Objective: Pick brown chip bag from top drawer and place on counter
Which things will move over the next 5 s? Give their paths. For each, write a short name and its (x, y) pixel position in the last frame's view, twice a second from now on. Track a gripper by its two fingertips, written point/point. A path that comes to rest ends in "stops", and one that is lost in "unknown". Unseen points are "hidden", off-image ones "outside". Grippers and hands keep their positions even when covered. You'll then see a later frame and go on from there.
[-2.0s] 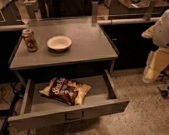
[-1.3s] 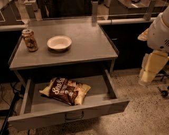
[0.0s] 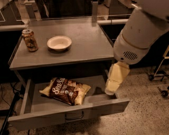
robot gripper: (109, 93)/(115, 52) (97, 93)/(105, 55) (94, 93)/(102, 57) (77, 94)/(87, 63) (69, 94)/(80, 66) (66, 94)/(77, 67) (63, 94)/(74, 69) (62, 94)/(74, 70) (58, 95)/(71, 72) (58, 96)/(70, 73) (56, 99)/(68, 77)

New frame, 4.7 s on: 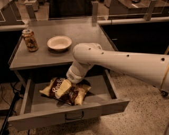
brown chip bag: (67, 91) (67, 91) (67, 90) (67, 89) (67, 90) (67, 90) (66, 91) (65, 91) (69, 86) (74, 80) (85, 79)
robot gripper: (57, 97)/(69, 74) (55, 100)/(68, 78) (55, 102)/(68, 81) (57, 103)/(69, 84) (61, 101)/(69, 88) (65, 99)/(69, 91) (66, 97)/(70, 92) (68, 94)/(72, 90) (72, 90)/(76, 86) (77, 84)/(81, 81) (88, 82)/(92, 79)

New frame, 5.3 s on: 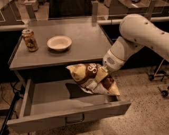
brown chip bag: (93, 79) (100, 79) (98, 79) (101, 71) (104, 63) (103, 54) (97, 44) (97, 42) (96, 42) (96, 41) (97, 40)
robot gripper: (96, 83)/(100, 79) (103, 83)/(107, 79) (101, 83)/(105, 79) (104, 75)/(108, 72) (107, 67)/(111, 65) (106, 58)/(111, 56) (99, 48)/(104, 46) (99, 46)/(104, 44) (98, 45)/(103, 43) (98, 44)/(103, 42) (99, 43)/(104, 40)

